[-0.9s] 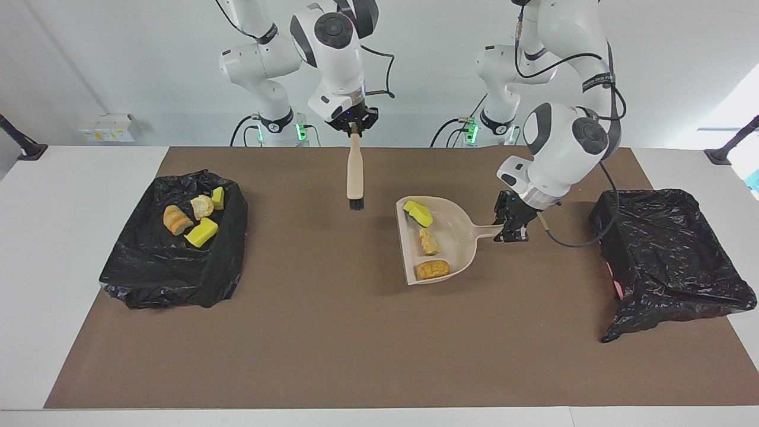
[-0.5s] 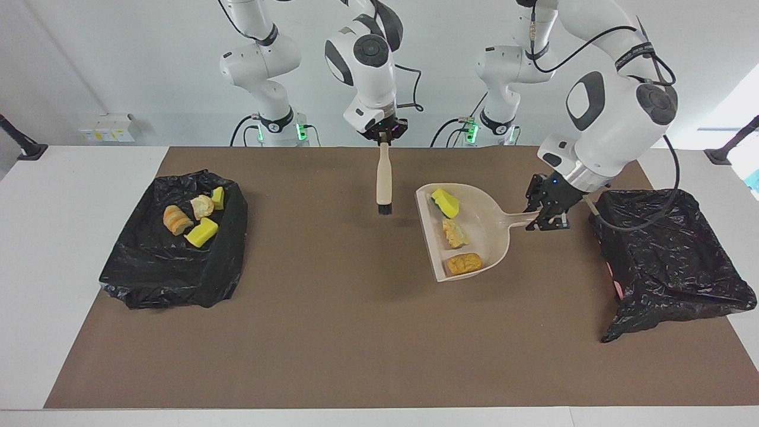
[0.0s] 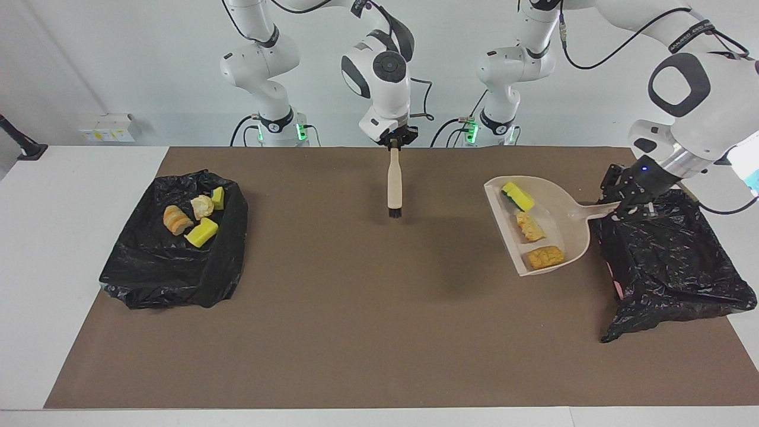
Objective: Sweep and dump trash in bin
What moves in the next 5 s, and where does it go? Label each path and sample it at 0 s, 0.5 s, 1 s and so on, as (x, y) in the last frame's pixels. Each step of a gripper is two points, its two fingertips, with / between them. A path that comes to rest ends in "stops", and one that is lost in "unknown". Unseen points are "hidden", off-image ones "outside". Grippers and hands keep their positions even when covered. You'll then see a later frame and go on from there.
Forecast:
beige dustpan: (542, 223) (614, 220) (679, 224) (718, 225) (733, 219) (729, 212) (650, 232) (583, 244) (516, 243) (448, 251) (399, 272)
yellow sponge piece: (517, 196) (589, 197) (645, 207) (667, 223) (658, 236) stops
pale croissant piece: (529, 227) (602, 225) (658, 232) (676, 246) (656, 263) stops
golden brown bread roll: (546, 256) (620, 252) (680, 255) (707, 263) (691, 288) stops
robot's left gripper: (599, 210)/(606, 221) (681, 198)/(690, 208) (757, 195)/outside outside outside outside (709, 179)/(721, 188) (626, 189)/(639, 195) (536, 184)/(548, 188) (461, 186)/(473, 189) (402, 219)/(413, 220)
robot's right gripper: (391, 149)/(399, 149) (388, 150)/(395, 150) (386, 154)/(394, 154) (382, 154)/(398, 154) (381, 151)/(410, 151) (358, 146)/(390, 147) (324, 152)/(357, 154) (293, 152)/(327, 154) (269, 158)/(306, 160) (246, 160)/(285, 161) (223, 159)/(263, 162)

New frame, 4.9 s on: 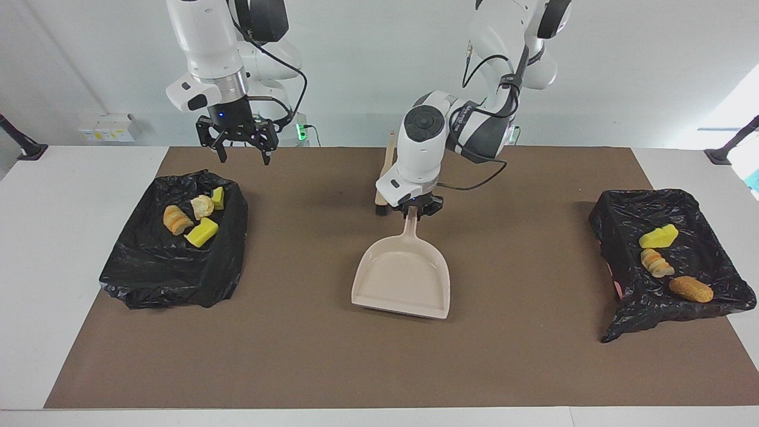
beige dustpan: (402, 272) (384, 276) stops
robot's left gripper: (406, 217)/(417, 219) (384, 224)/(395, 225) (376, 230)/(397, 230) (404, 232)/(439, 229) (482, 227)/(520, 227) (551, 216)/(591, 221) (579, 191)/(621, 197) (581, 170)/(624, 176) (581, 164)/(624, 169) stops
robot's right gripper: (225, 160)/(265, 163) (204, 165)/(245, 169) (188, 166)/(229, 171) (184, 166)/(225, 171) (174, 161)/(215, 165) (175, 151)/(215, 154) (173, 151)/(214, 155) (173, 151)/(214, 155) (173, 151)/(214, 155) (173, 151)/(215, 155) (177, 147)/(218, 150)

